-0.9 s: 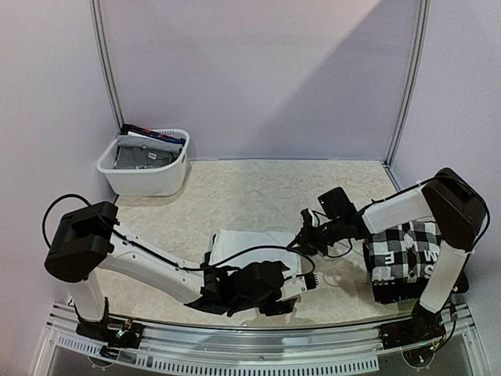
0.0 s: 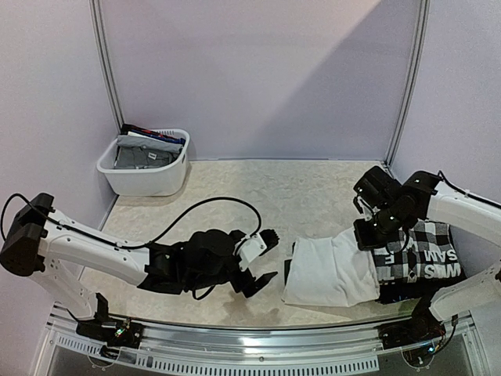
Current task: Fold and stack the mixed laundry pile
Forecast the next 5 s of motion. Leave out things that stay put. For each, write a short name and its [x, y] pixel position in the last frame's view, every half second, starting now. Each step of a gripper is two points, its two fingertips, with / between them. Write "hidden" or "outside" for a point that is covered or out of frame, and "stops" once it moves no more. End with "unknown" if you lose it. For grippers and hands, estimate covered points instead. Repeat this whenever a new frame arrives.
folded white garment: [330, 270] [361, 255] [393, 230] [414, 220] [417, 228] [418, 234] [417, 239] stops
robot's left gripper: [257, 242]/[276, 273] [251, 240]/[270, 271] [250, 240]/[269, 270] [252, 242]/[270, 271] [256, 248]/[273, 277] [265, 252]/[280, 280] [292, 257]/[306, 281] [361, 246]/[373, 263] [372, 251]/[380, 261] [375, 256]/[376, 256] [375, 266]/[375, 266]
robot's right gripper: [360, 245]/[361, 245] [379, 221]/[380, 221] [419, 189]/[420, 189] [440, 195]/[441, 195] [455, 202]/[456, 203] [450, 207]/[450, 207] [449, 207]/[455, 213] [454, 211]/[457, 213] [455, 215]/[455, 216] [451, 215]/[452, 215] [457, 221]/[458, 222]

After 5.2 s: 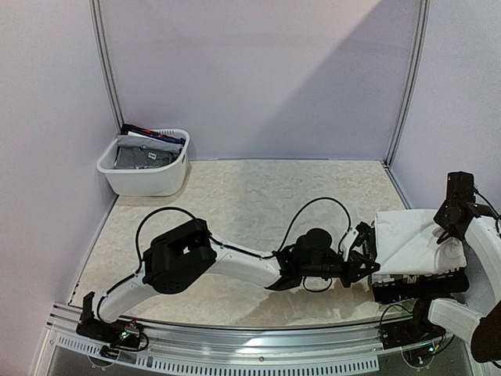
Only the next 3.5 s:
robot's left gripper: [378, 267]/[379, 267] [380, 279]/[382, 280] [362, 258]/[373, 269] [322, 221]/[342, 236] [258, 183]/[289, 199] [148, 179]/[184, 187] [96, 196]/[129, 199] [97, 199]/[131, 202]
robot's right gripper: [454, 221]/[454, 221] [453, 215]/[463, 223] [440, 186]/[464, 207] [410, 176]/[430, 195] [374, 157]/[396, 167] [384, 163]/[404, 168] [391, 170]/[410, 172] [384, 172]/[404, 174]

